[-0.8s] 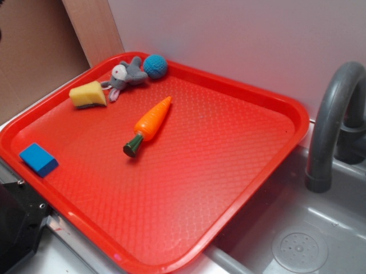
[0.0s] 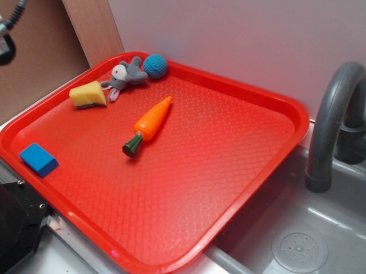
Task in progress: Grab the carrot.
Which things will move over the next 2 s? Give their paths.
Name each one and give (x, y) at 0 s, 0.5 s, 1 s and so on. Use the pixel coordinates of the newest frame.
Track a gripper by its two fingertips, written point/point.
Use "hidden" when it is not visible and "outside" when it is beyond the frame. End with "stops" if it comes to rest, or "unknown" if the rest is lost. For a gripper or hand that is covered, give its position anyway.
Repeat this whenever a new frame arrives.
orange toy carrot: (148, 125) (148, 125) (152, 125) (159, 125) (159, 126)
robot's right gripper: outside/(8, 55) (70, 53)/(98, 55) (128, 112)/(157, 118) (137, 151)/(164, 166) (133, 159)/(149, 168)

